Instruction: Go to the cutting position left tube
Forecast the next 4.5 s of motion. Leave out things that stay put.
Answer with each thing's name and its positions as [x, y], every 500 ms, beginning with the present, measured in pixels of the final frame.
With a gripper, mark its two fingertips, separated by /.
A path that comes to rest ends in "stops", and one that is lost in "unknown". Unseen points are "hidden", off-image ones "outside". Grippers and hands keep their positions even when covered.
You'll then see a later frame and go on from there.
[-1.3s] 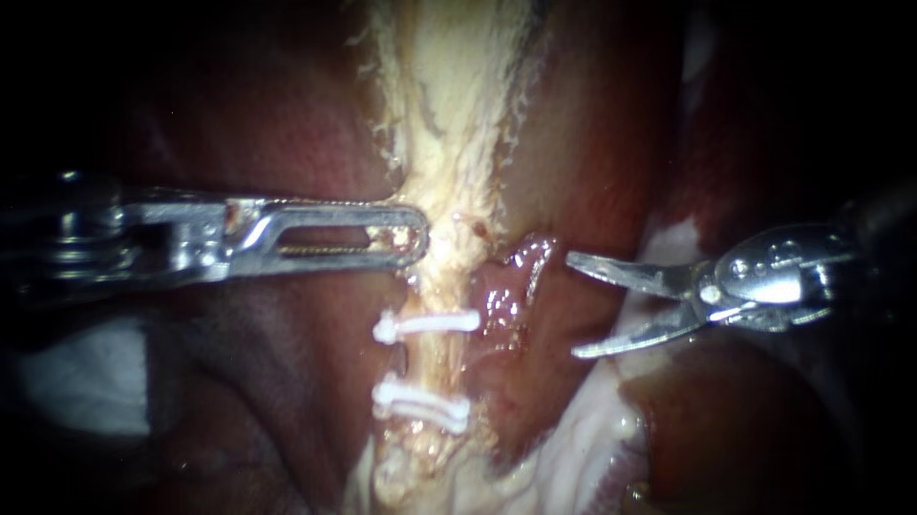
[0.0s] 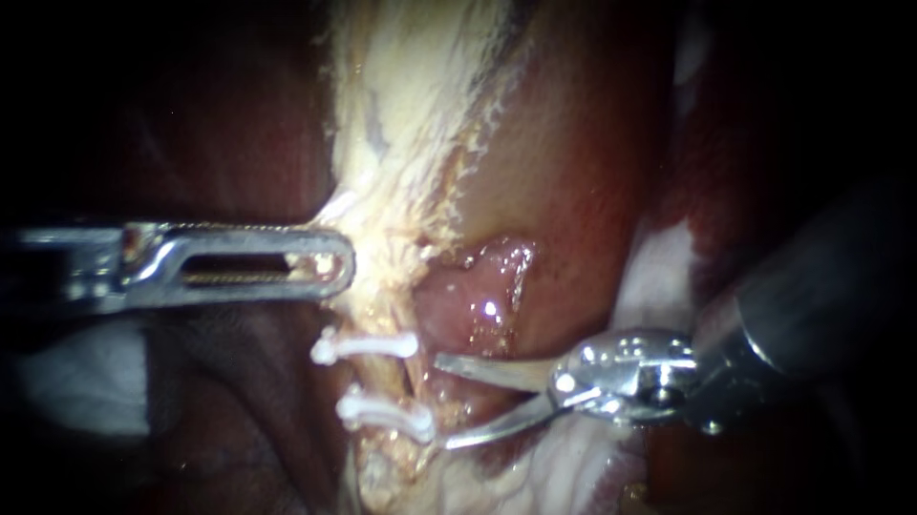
right gripper: [434, 362]/[441, 443] [412, 365]/[411, 441] [391, 365]/[385, 438] [368, 369]/[361, 439] [343, 376]/[340, 444] [328, 381]/[331, 452] [319, 385]/[330, 459] [297, 378]/[312, 448] [283, 372]/[299, 439] [284, 372]/[299, 438]

